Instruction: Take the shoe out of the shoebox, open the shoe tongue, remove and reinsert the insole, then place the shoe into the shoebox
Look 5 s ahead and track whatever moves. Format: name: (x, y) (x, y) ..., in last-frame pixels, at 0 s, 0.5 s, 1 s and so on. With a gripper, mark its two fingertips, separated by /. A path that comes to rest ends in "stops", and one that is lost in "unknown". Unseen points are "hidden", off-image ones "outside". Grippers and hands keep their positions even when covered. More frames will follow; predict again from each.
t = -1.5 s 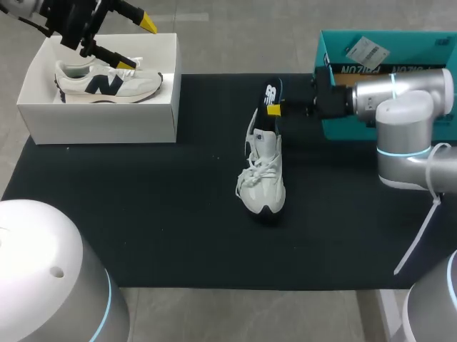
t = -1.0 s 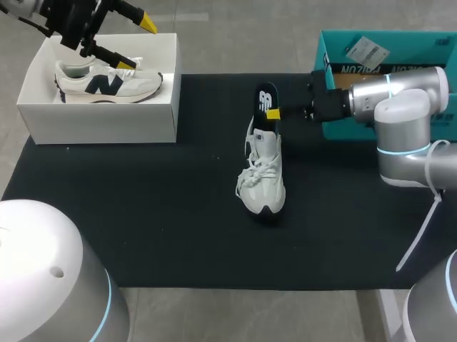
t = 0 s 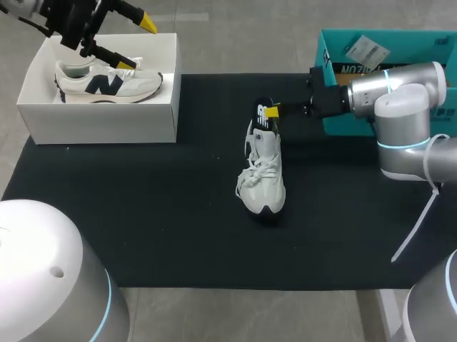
black insole: (264, 144) (263, 148) (262, 152) (261, 155) (262, 154) (261, 156) (262, 159) stops
robot's right gripper: (265, 115)/(267, 112) (264, 112)/(265, 112) (262, 122)/(263, 121) (260, 131)/(260, 131) (262, 120)/(264, 118) (260, 127)/(260, 127) (260, 133)/(260, 133) (256, 125)/(263, 124) (256, 120)/(267, 119) (256, 112)/(267, 111) (254, 91)/(264, 94)

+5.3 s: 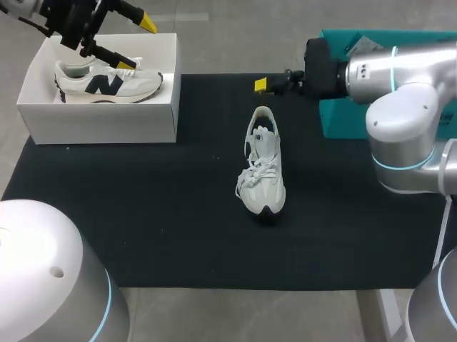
robot's right gripper: (254, 87)/(259, 89) (253, 78)/(264, 85) (249, 76)/(268, 87) (249, 76)/(268, 87) (250, 77)/(270, 89) (243, 78)/(270, 90) (240, 87)/(273, 93) (237, 91)/(272, 93) (241, 100)/(275, 100) (251, 112)/(258, 112) (256, 118)/(256, 118)

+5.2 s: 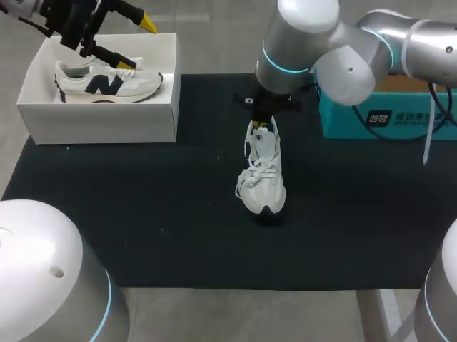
robot's right gripper: (256, 124)/(256, 124) (266, 121)/(266, 121) (265, 129)/(266, 129) (261, 139)/(261, 139) (262, 132)/(263, 132) (266, 140)/(266, 140) (263, 150)/(263, 150) (265, 137)/(265, 137) (270, 139)/(270, 139) (266, 141)/(266, 141) (266, 138)/(266, 138)

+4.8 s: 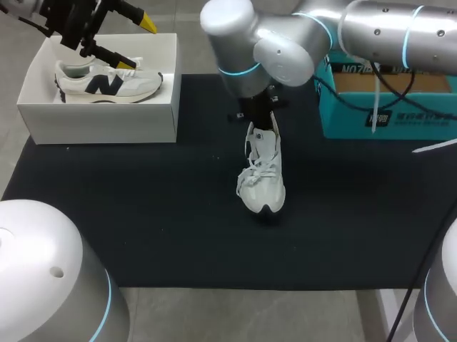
robot's right gripper: (266, 135)/(266, 135) (268, 150)/(268, 150) (265, 146)/(265, 146) (269, 136)/(269, 136) (267, 140)/(267, 140) (255, 140)/(272, 140) (247, 141)/(280, 144) (243, 142)/(277, 145) (241, 150)/(276, 153) (245, 150)/(267, 151) (259, 151)/(259, 151)

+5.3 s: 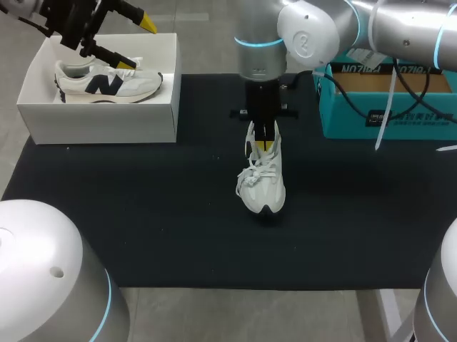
robot's right gripper: (264, 150)/(264, 150) (268, 149)/(268, 149) (255, 134)/(255, 134) (246, 126)/(246, 126) (252, 123)/(252, 123) (259, 121)/(259, 121) (267, 107)/(267, 106) (270, 105)/(270, 95) (262, 116)/(263, 102) (268, 128)/(268, 103) (265, 126)/(265, 114)

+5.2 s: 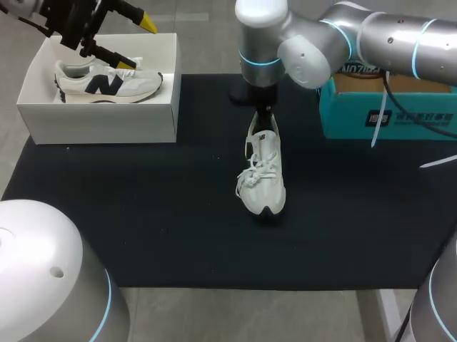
white sneaker: (263, 166) (268, 161) (284, 132) (297, 95) (298, 79) (302, 77) (365, 78) (428, 78) hidden hidden hidden
robot's right gripper: (265, 125)/(265, 118) (269, 121)/(269, 117) (278, 91)/(278, 87) (285, 51)/(285, 47) (285, 28)/(285, 24) (290, 28)/(289, 24) (344, 28)/(343, 24) (406, 29)/(405, 25) (416, 26)/(415, 22) (435, 25)/(434, 22) outside

